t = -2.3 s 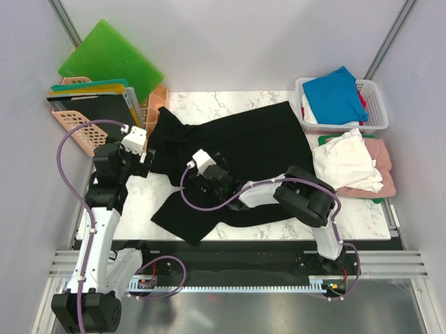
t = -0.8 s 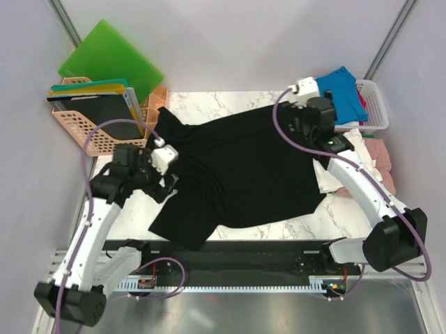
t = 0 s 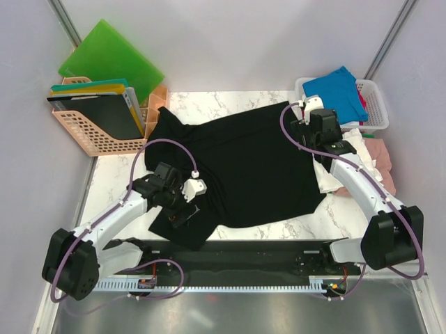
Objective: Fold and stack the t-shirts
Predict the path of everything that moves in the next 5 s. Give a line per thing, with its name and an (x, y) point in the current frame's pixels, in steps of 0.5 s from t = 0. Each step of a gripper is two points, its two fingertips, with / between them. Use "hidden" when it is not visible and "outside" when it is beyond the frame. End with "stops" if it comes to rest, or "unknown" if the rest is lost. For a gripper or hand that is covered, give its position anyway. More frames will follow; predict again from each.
black t-shirt: (232, 170) (231, 170) (231, 170) (231, 170) (231, 170) (229, 170) (225, 169) (221, 171) (218, 172) (218, 172) (222, 170)
robot's left gripper: (179, 205)/(189, 224) (183, 201)/(193, 221) (166, 202)/(178, 222) (165, 199)/(178, 218) (171, 204)/(182, 223) (170, 205)/(180, 224) (155, 202)/(168, 218) (139, 210)/(154, 224) (137, 212)/(153, 227) stops
robot's right gripper: (304, 137)/(329, 131) (303, 142)/(328, 136) (302, 148)/(327, 140) (298, 153)/(321, 145) (298, 156)/(321, 148) (298, 157)/(321, 149) (298, 158)/(321, 150) (298, 158)/(321, 150) (284, 169)/(303, 159) (264, 172)/(281, 160) (270, 167)/(288, 156)

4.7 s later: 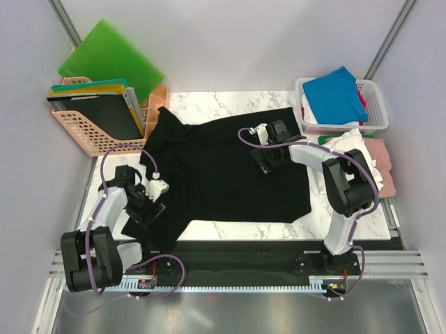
robot's left gripper: (138, 214)/(153, 229) (138, 213)/(153, 228) (138, 213)/(153, 227) (127, 171)/(146, 188) (136, 135)/(156, 150) (149, 146)/(167, 162) (151, 128)/(169, 142) (159, 111)/(171, 119) (163, 109)/(179, 120) (177, 117)/(188, 127) (175, 107)/(190, 121)
robot's right gripper: (264, 169)/(281, 157) (278, 166)/(296, 156) (280, 169)/(298, 158) (285, 148)/(306, 136) (282, 122)/(303, 110) (259, 119)/(276, 109) (258, 140)/(274, 131) (260, 145)/(276, 136) (261, 149)/(278, 140) (264, 158)/(280, 149) (264, 160)/(280, 150)

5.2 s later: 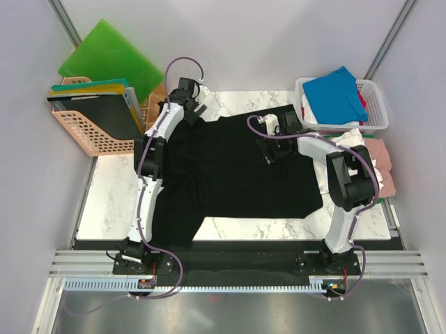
black t-shirt: (226, 168) (226, 168) (226, 168) (226, 168) (225, 169) (224, 169) (222, 172) (219, 177) stops
robot's left gripper: (176, 105)/(191, 119) (178, 102)/(194, 114) (157, 81)/(179, 94) (111, 134)/(137, 140) (98, 149)/(127, 153) (101, 153)/(129, 157) (101, 154)/(128, 158) (101, 154)/(129, 158) (106, 155)/(133, 160) (107, 156)/(133, 160) (132, 135)/(155, 144)
robot's right gripper: (264, 160)/(280, 150) (259, 162)/(274, 150) (233, 168)/(246, 151) (195, 189)/(200, 176) (172, 201)/(172, 201) (165, 205)/(165, 205) (155, 228)/(155, 228) (161, 248)/(161, 248) (152, 235)/(152, 235) (163, 206)/(163, 206) (241, 150)/(254, 128)

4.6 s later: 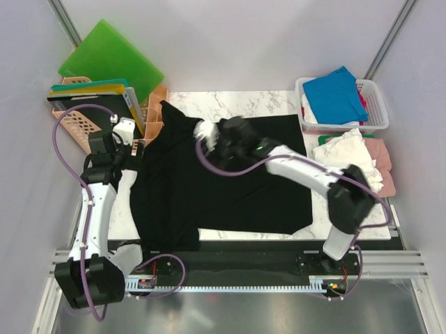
robot's left gripper: (111, 154)/(137, 159) (155, 110)/(175, 121) (174, 117)/(190, 126) (174, 123)/(191, 133) (154, 148)/(170, 162) (142, 178)/(159, 198) (139, 175)/(160, 194) (151, 183)/(165, 204) (164, 165)/(179, 178) (168, 163)/(185, 174) (169, 158)/(186, 168)
robot's right gripper: (202, 162)/(202, 162) (253, 130)/(270, 113) (245, 119)/(259, 109) (266, 135)/(281, 127) (307, 175)/(324, 160) (318, 199)/(327, 186) (314, 225)/(319, 202) (299, 206)/(305, 187) (277, 179)/(290, 164) (268, 171)/(285, 161) (268, 165)/(286, 156)

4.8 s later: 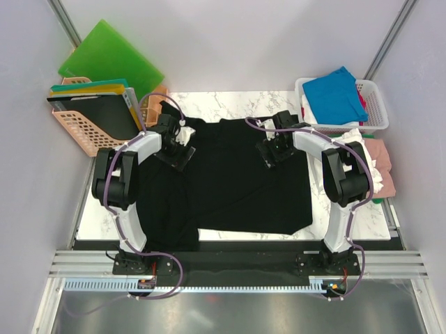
black t-shirt: (219, 177) (221, 175) (223, 172) (224, 166) (224, 161) stops
robot's left gripper: (168, 162)/(185, 172) (168, 156)/(186, 164) (170, 153)/(187, 161) (174, 143)/(192, 149) (172, 135)/(190, 141) (171, 126)/(189, 133) (167, 105)/(187, 116) (151, 161)/(169, 182) (151, 205)/(160, 230) (154, 209)/(162, 233) (173, 204)/(181, 225)
robot's right gripper: (267, 166)/(285, 157) (275, 161)/(293, 153) (275, 150)/(293, 144) (274, 145)/(292, 139) (273, 142)/(291, 136) (273, 144)/(291, 138) (279, 107)/(302, 98) (302, 150)/(327, 137) (301, 165)/(325, 152) (297, 170)/(320, 157) (296, 169)/(318, 157)

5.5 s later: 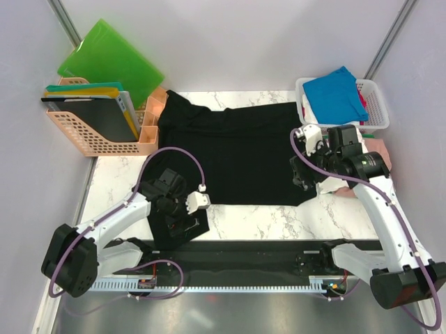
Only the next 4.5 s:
robot's left gripper: (182, 214)/(187, 235) (162, 148)/(181, 165) (169, 171)/(183, 192) (179, 217)/(181, 241) (182, 224)/(179, 248) (181, 237)/(181, 237) (187, 221)/(187, 221) (193, 190)/(195, 209) (173, 179)/(180, 201) (174, 177)/(181, 201)
robot's right gripper: (293, 181)/(311, 168) (287, 205)/(294, 188) (276, 198)/(284, 180) (292, 171)/(306, 158) (287, 165)/(301, 154) (287, 170)/(301, 160) (286, 171)/(300, 160) (286, 172)/(301, 160) (287, 185)/(302, 173) (286, 189)/(301, 176)

